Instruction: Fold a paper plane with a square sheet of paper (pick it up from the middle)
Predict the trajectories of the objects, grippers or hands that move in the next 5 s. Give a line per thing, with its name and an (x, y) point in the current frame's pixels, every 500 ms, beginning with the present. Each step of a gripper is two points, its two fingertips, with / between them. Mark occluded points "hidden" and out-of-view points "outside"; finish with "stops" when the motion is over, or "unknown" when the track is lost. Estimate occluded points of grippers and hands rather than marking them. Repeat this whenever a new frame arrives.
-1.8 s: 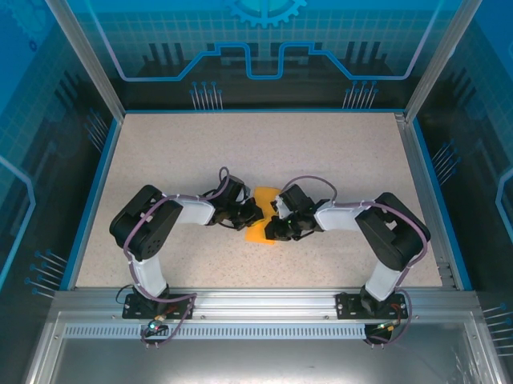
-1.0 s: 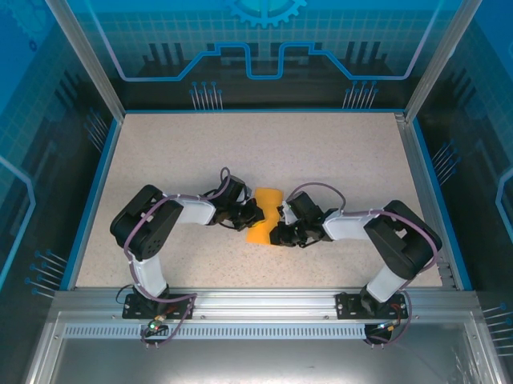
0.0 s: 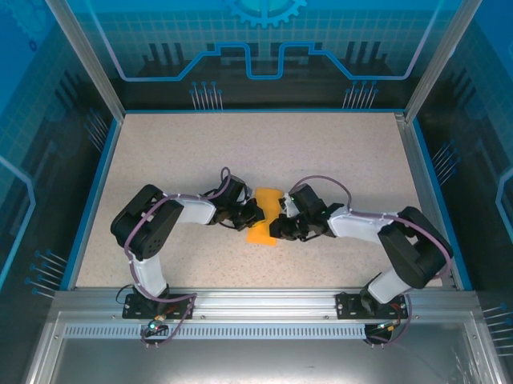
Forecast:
robot's left gripper: (264, 220)/(264, 220) (264, 220)/(264, 220) (264, 218)/(266, 216) (261, 220)/(263, 219) (253, 213)/(255, 212) (248, 201)/(250, 199) (260, 215)/(261, 214) (258, 218)/(259, 217) stops
robot's right gripper: (270, 234)/(272, 235) (269, 238)/(270, 238) (269, 238)/(269, 238) (269, 238)/(270, 238) (269, 238)/(270, 238) (269, 238)/(270, 238) (269, 238)/(271, 238) (262, 227)/(264, 228) (259, 229)/(261, 229) (263, 236)/(266, 236) (276, 247)/(279, 247)

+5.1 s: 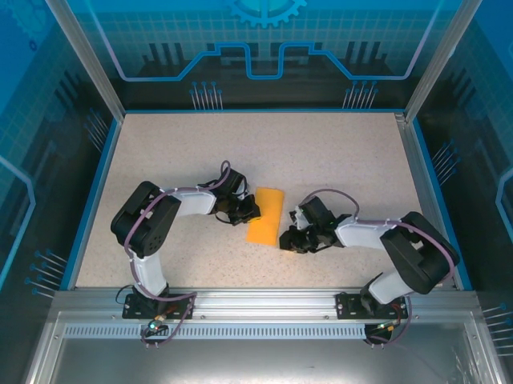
orange folded paper: (265, 217) (265, 217) (265, 217) (265, 217) (265, 216) (267, 212) (286, 195) (305, 188) (288, 199) (277, 208) (274, 211)
robot's left gripper: (258, 218)/(259, 217) (258, 218)/(259, 217) (258, 218)/(259, 217) (258, 218)/(259, 217) (258, 218)/(259, 217) (253, 210)/(255, 208) (226, 205)/(233, 200) (213, 205)/(224, 198) (195, 213)/(208, 203) (195, 215)/(208, 204) (212, 210)/(225, 199)
robot's right gripper: (280, 247)/(283, 248) (275, 225)/(282, 228) (274, 225)/(281, 229) (272, 224)/(279, 228) (270, 221)/(276, 224) (272, 222)/(273, 223) (289, 199)/(291, 199) (311, 198)/(312, 198) (287, 206)/(289, 205) (266, 215)/(272, 213) (265, 204)/(270, 205)

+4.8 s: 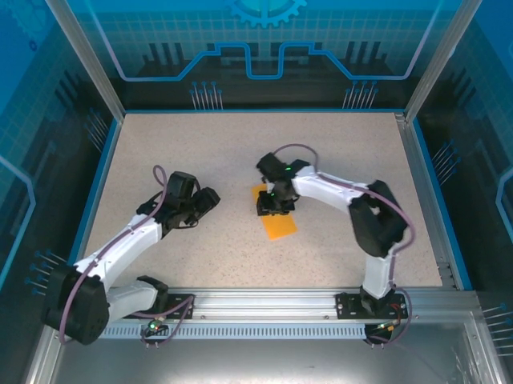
robot's left gripper: (202, 210)/(215, 199) (235, 198)/(245, 190) (261, 192)/(268, 186) (263, 189)/(269, 183) (258, 193)/(265, 187) stops
robot's right gripper: (263, 215)/(272, 214) (266, 215)/(268, 216) (267, 223)/(269, 224) (260, 220)/(263, 222) (269, 209)/(274, 212) (284, 214)/(291, 218) (282, 218)/(290, 223) (279, 218)/(287, 223) (275, 217)/(282, 221) (271, 228)/(280, 233) (261, 234)/(270, 240)

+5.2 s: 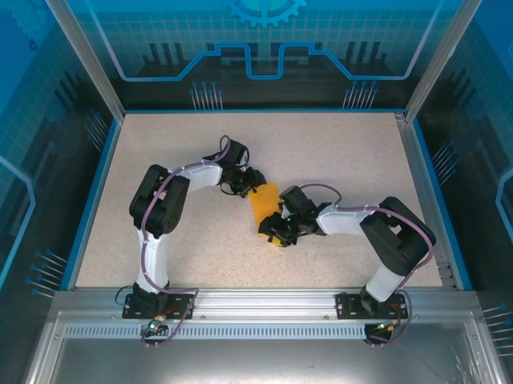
robot's left gripper: (255, 192)/(264, 187) (255, 193)/(264, 187) (256, 193)/(264, 187) (256, 193)/(264, 187) (256, 193)/(264, 187) (256, 193)/(265, 187) (258, 190)/(267, 184) (253, 192)/(263, 185) (254, 191)/(264, 184) (260, 199)/(269, 193) (259, 205)/(268, 200)
robot's right gripper: (260, 234)/(269, 240) (264, 229)/(273, 235) (274, 222)/(283, 229) (278, 205)/(288, 213) (275, 200)/(286, 206) (273, 198)/(282, 203) (275, 205)/(280, 207) (279, 212)/(280, 213) (277, 215)/(279, 216) (274, 215)/(276, 218) (274, 212)/(280, 217)

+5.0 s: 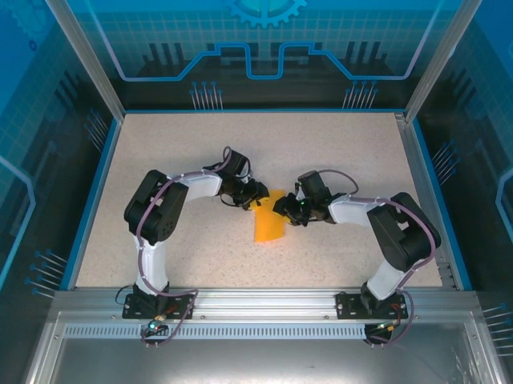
robot's left gripper: (259, 205)/(268, 199) (261, 201)/(270, 196) (257, 198)/(268, 195) (267, 233)/(277, 246) (273, 231)/(280, 245) (275, 228)/(280, 238) (275, 226)/(280, 237) (275, 230)/(276, 232) (267, 221)/(267, 221) (267, 216)/(267, 216) (269, 217)/(269, 217)
robot's right gripper: (274, 211)/(280, 216) (276, 205)/(279, 207) (278, 206)/(279, 207) (280, 207)/(281, 208) (279, 207)/(281, 208) (279, 207)/(282, 209) (281, 206)/(283, 208) (280, 206)/(283, 208) (281, 201)/(290, 208) (288, 197)/(299, 204) (280, 193)/(288, 197)

